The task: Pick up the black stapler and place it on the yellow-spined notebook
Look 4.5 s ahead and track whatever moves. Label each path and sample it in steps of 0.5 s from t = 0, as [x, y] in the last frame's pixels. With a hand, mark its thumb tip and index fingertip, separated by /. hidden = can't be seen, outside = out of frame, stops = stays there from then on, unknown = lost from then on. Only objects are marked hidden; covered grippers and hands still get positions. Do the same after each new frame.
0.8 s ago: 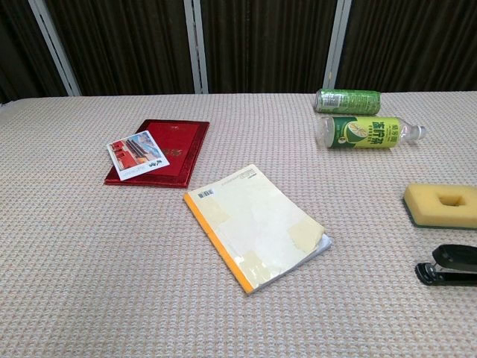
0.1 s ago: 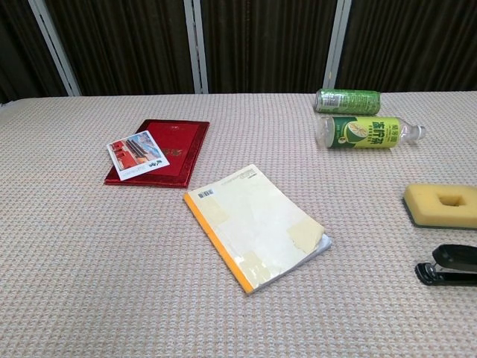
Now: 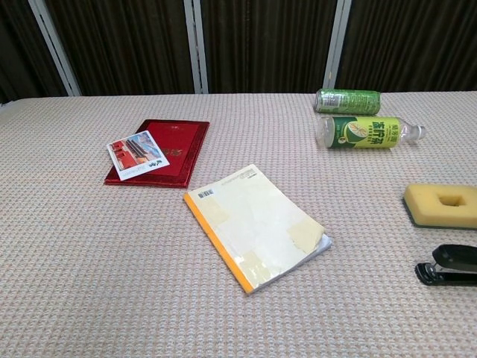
black stapler: [470, 267] [470, 267] [470, 267] [474, 269] [471, 266] [418, 255] [347, 238] [301, 226] [276, 228] [276, 225]
five-fingered robot hand: outside [461, 298]/[434, 243] [461, 294]/[441, 247] [465, 286]/[456, 253] [457, 277]/[454, 250] [398, 266]/[396, 239] [325, 249]/[322, 223] [280, 237]/[277, 211] [254, 237]/[247, 204] [258, 233]/[236, 167]

